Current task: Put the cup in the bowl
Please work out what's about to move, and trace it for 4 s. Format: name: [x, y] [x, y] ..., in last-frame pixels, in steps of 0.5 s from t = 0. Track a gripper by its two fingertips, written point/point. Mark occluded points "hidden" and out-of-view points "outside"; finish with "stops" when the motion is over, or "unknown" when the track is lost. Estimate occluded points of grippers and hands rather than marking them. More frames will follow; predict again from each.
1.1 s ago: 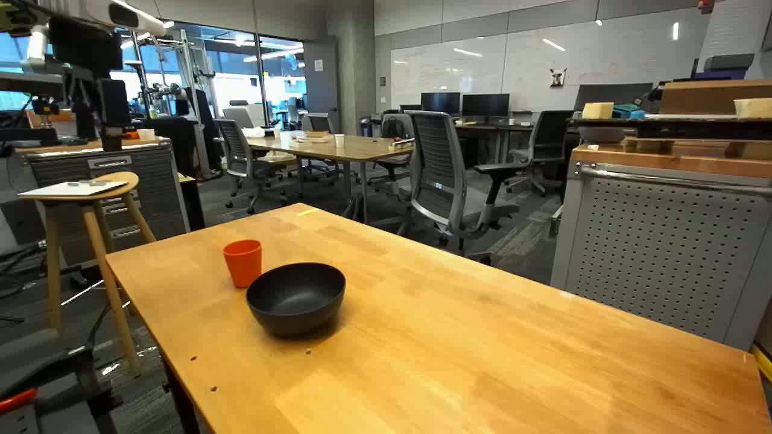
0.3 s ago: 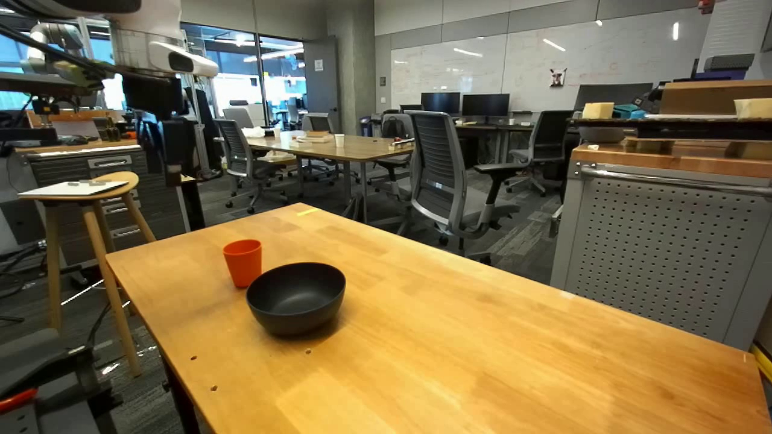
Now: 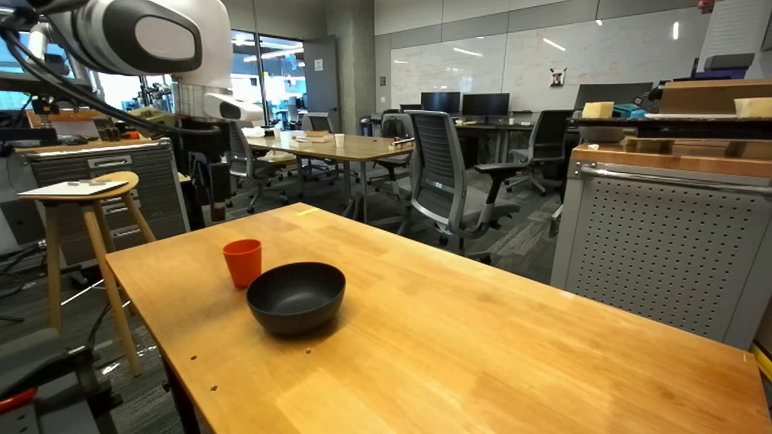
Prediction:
orange cup: [244, 263] [244, 263] [244, 263] [246, 262] [258, 254] [275, 239] [272, 252] [270, 273] [283, 283]
robot gripper: [218, 221]/[209, 206] [238, 245]/[228, 227] [249, 271]/[240, 252] [253, 272]/[251, 264] [261, 260]/[259, 256] [274, 246]/[273, 241] [265, 261]/[267, 256] [261, 281]/[265, 272] [274, 285]/[281, 270]

